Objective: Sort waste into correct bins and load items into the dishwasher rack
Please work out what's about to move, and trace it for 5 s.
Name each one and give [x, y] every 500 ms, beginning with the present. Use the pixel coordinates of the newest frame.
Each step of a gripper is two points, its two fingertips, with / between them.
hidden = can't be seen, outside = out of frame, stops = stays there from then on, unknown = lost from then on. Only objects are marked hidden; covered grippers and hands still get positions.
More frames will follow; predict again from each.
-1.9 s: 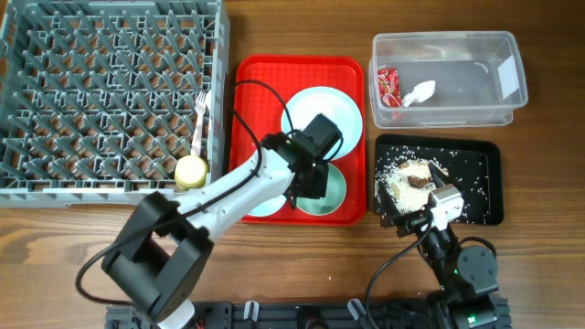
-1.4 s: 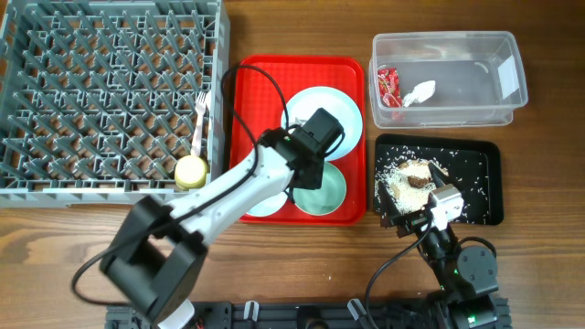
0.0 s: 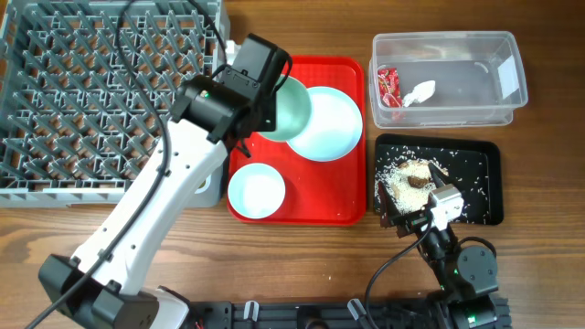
light green bowl: [279, 110] [175, 71] [146, 71] [151, 65] [156, 69] [151, 66] [151, 68] [165, 70] [181, 79] [195, 87] [195, 87]
robot's left gripper: [241, 106]/[241, 106] [160, 75]/[160, 75] [137, 70]/[137, 70] [142, 59]/[142, 59] [149, 56]/[149, 56] [137, 48]/[137, 48] [144, 54]/[144, 54] [164, 53]/[164, 53] [188, 48]/[205, 61] [201, 87]/[234, 93] [225, 176]/[254, 174]

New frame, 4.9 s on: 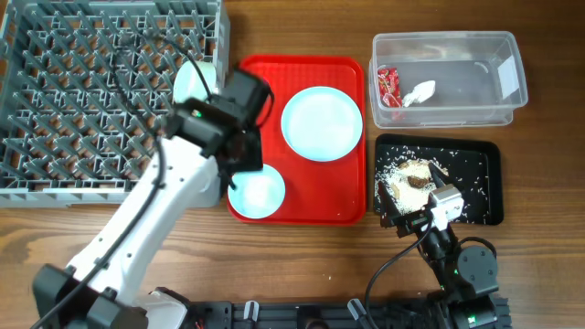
light blue bowl: [256, 191] [256, 191] [256, 191] [265, 180] [222, 152] [139, 106] [147, 114] [153, 120] [154, 120] [160, 122] [153, 120]
robot's left gripper: [222, 162]/[250, 161] [233, 189]/[250, 187] [223, 190]/[240, 188] [245, 184]/[245, 184] [175, 146]/[175, 146] [120, 111]/[120, 111] [135, 123]/[135, 123] [134, 118]/[134, 118] [146, 115]/[146, 115] [143, 114]/[143, 114] [135, 110]/[135, 110]

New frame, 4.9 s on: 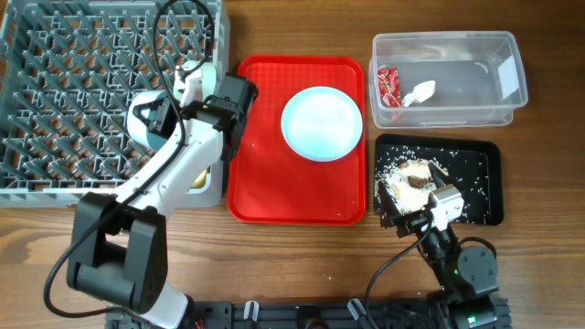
light blue bowl: [151, 120] [163, 123] [145, 119] [156, 121] [156, 120] [153, 122] [153, 124] [166, 125] [169, 131] hidden [183, 145]
robot's left gripper: [136, 111]/[136, 111] [147, 117]/[147, 117] [131, 110]/[131, 110] [143, 113]/[143, 113] [143, 112]/[143, 112] [140, 113]/[140, 113] [137, 119]/[137, 119] [150, 125]/[150, 126] [147, 138]/[153, 141] [157, 135]/[207, 141] [248, 111]/[299, 120]

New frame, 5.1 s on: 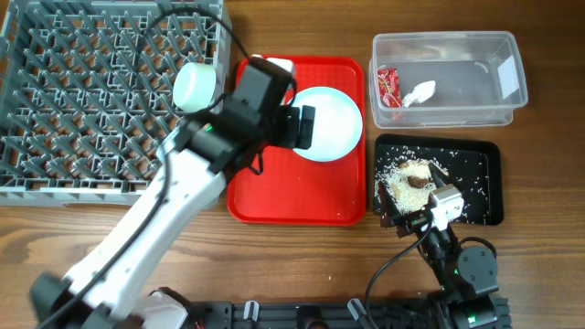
light blue plate: [322, 123] [322, 123] [306, 116] [238, 91] [128, 61] [114, 60] [122, 59] [126, 68] [133, 75] stops
robot's left gripper: [260, 111]/[307, 119] [273, 121]/[291, 119] [280, 137]/[280, 137] [176, 68]/[176, 68] [79, 56]/[79, 56] [67, 46]/[67, 46] [80, 35]/[80, 35] [85, 52]/[85, 52] [63, 38]/[102, 44] [74, 100]/[143, 91] [95, 170]/[162, 160]

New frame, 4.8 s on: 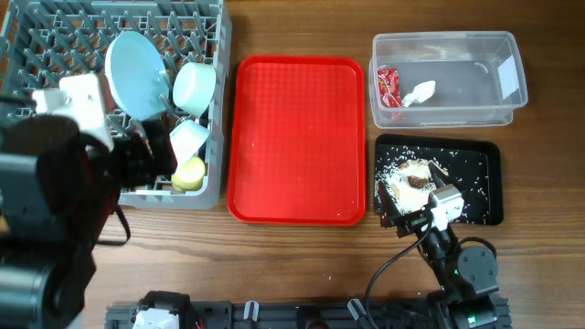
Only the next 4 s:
robot's left gripper: [94, 129]/[162, 122] [82, 163]/[146, 147] [127, 166]/[182, 163] [157, 169]/[204, 170] [166, 175]/[211, 175] stops

